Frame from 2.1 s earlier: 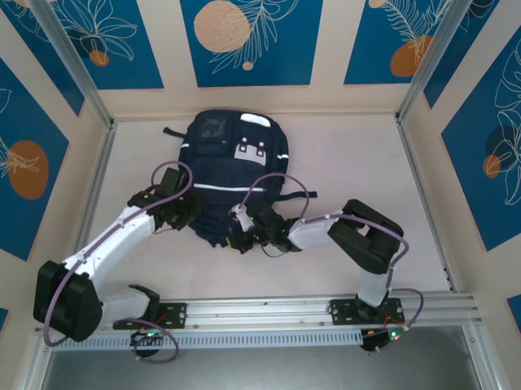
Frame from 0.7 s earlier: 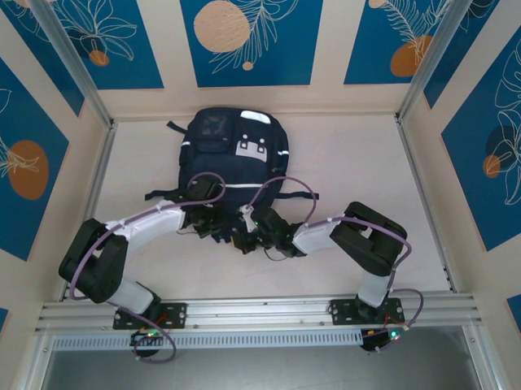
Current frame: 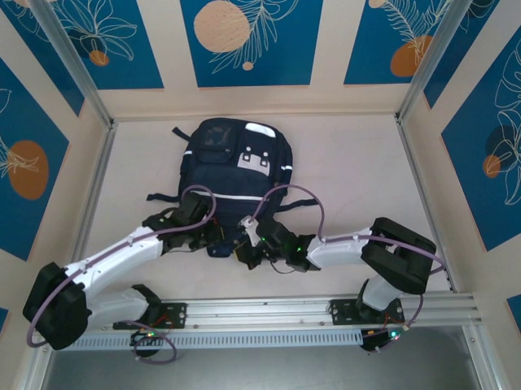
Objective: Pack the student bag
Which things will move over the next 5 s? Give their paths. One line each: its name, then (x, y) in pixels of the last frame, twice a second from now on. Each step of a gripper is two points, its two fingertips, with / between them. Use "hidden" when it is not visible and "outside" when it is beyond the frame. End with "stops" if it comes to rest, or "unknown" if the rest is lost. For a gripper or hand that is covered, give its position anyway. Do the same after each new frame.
navy blue backpack: (234, 183) (234, 185) (230, 184) (230, 184) (230, 184) (228, 183) (226, 183) stops
robot's left gripper: (219, 236)/(219, 236) (219, 238)/(219, 238) (187, 237)/(195, 232) (191, 246)/(205, 235) (205, 240)/(208, 237) (201, 235)/(201, 235) (192, 235)/(192, 234) (193, 237)/(208, 227) (206, 243)/(221, 231) (210, 235)/(211, 234) (206, 231)/(206, 231)
robot's right gripper: (236, 251)/(237, 250) (247, 252)/(248, 251) (232, 250)/(233, 249) (228, 252)/(228, 251) (227, 252)/(228, 251) (234, 247)/(235, 247) (238, 247)/(239, 247) (237, 246)/(238, 246) (236, 246)/(236, 245) (239, 247)/(240, 246) (244, 241)/(245, 240)

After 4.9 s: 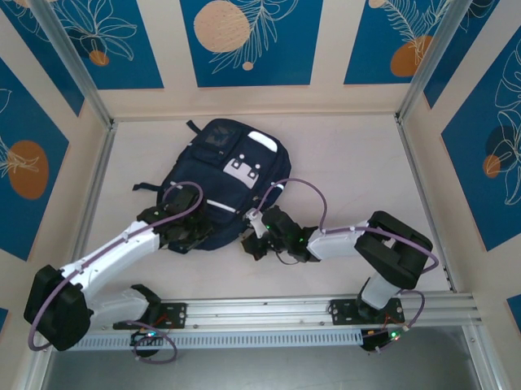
navy blue backpack: (224, 182) (223, 181) (223, 182) (223, 183) (223, 183) (224, 185) (228, 188) (240, 194) (243, 196) (246, 195) (255, 193)
robot's left gripper: (207, 232)/(207, 232) (202, 230)/(202, 230) (197, 230)/(197, 230) (194, 230)/(194, 230) (190, 231)/(190, 231) (192, 233)/(192, 233) (213, 242)/(213, 242) (259, 249)/(271, 248) (219, 213)/(237, 210) (187, 196)/(209, 187) (213, 193)/(233, 187)
robot's right gripper: (243, 242)/(243, 241) (247, 236)/(248, 236) (253, 232)/(254, 232) (254, 232)/(254, 231) (256, 229)/(256, 228) (260, 226)/(261, 225) (273, 225)/(283, 223) (298, 215)/(311, 214) (300, 222)/(313, 222) (299, 220)/(312, 219) (306, 215)/(319, 215)

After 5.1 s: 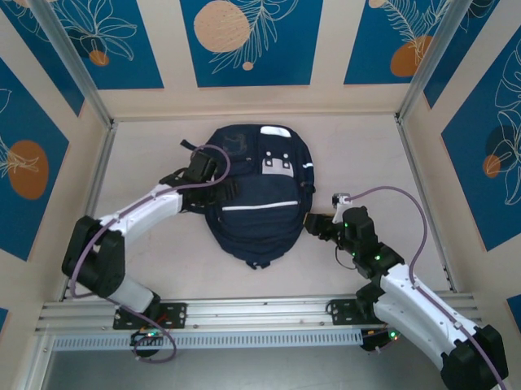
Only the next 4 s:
robot's left gripper: (210, 196)/(231, 191) (180, 169)/(210, 169) (152, 189)/(181, 190) (163, 192)/(190, 197) (159, 186)/(186, 189) stops
robot's right gripper: (308, 214)/(321, 214) (306, 185)/(333, 182) (316, 168)/(347, 165) (335, 186)/(363, 186) (331, 174)/(357, 174) stops

